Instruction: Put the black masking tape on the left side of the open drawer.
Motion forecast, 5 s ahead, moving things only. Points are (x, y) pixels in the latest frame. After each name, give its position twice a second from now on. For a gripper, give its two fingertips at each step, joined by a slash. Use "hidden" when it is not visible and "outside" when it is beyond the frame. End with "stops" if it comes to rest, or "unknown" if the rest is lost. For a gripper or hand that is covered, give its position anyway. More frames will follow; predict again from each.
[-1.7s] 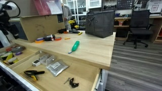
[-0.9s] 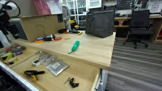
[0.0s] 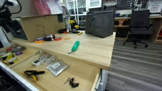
gripper: (19, 35)/(9, 33) (27, 30)/(18, 29) (37, 26)/(29, 26) (42, 25)/(35, 26) (47, 26)/(40, 27) (48, 28)/(41, 29) (49, 29)/(43, 30) (51, 32)/(44, 34) (49, 33)/(43, 35) (50, 36)/(44, 38) (51, 38)/(46, 40)

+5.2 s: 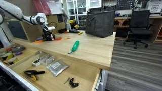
black masking tape roll: (49, 38) (50, 38) (52, 36) (53, 28) (51, 22) (49, 19) (45, 20) (37, 22) (30, 26) (24, 30) (19, 34)
gripper: (51, 40)/(47, 41) (49, 40)/(47, 41) (51, 38)/(48, 39) (51, 30)/(49, 31) (49, 24)/(46, 25) (48, 21)/(45, 22) (43, 22)/(39, 23) (35, 25)/(31, 26) (23, 28)/(18, 29) (12, 33)/(6, 34) (16, 37)/(10, 38)

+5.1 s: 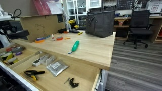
black masking tape roll: (18, 35) (17, 37) (14, 38) (14, 38) (13, 42) (14, 46) (14, 49) (18, 51) (22, 54) (25, 54) (27, 54)
gripper: (16, 37)/(11, 39) (13, 39)/(7, 41) (11, 41)/(6, 42) (11, 41)/(6, 42) (11, 45)/(5, 46) (9, 48)/(3, 49) (11, 52)/(5, 53) (15, 54)/(9, 56) (20, 56)/(15, 57) (23, 56)/(18, 57) (25, 56)/(21, 57)

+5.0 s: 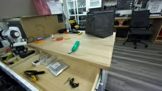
gripper: (25, 56)/(21, 57) (27, 56)/(23, 57) (28, 53)/(20, 56) (27, 52)/(18, 55) (28, 54)/(20, 57) (27, 56)/(22, 58) (26, 56)/(22, 57) (27, 54)/(24, 56) (25, 53)/(22, 55) (24, 53)/(20, 54) (26, 54)/(22, 55)

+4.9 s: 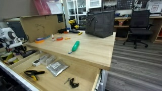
gripper: (26, 54)/(22, 55) (27, 51)/(21, 54) (22, 50)/(14, 53) (14, 53)/(4, 55) (4, 56)/outside (8, 54)/outside (16, 50)/(8, 49) (19, 46)/(11, 46) (21, 43)/(14, 42) (20, 37)/(13, 37) (20, 35)/(12, 34)

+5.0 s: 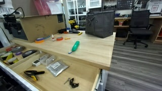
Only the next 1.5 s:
gripper: (20, 35)/(12, 34) (16, 30)/(8, 30) (11, 26)/(4, 26) (9, 26)/(3, 25)

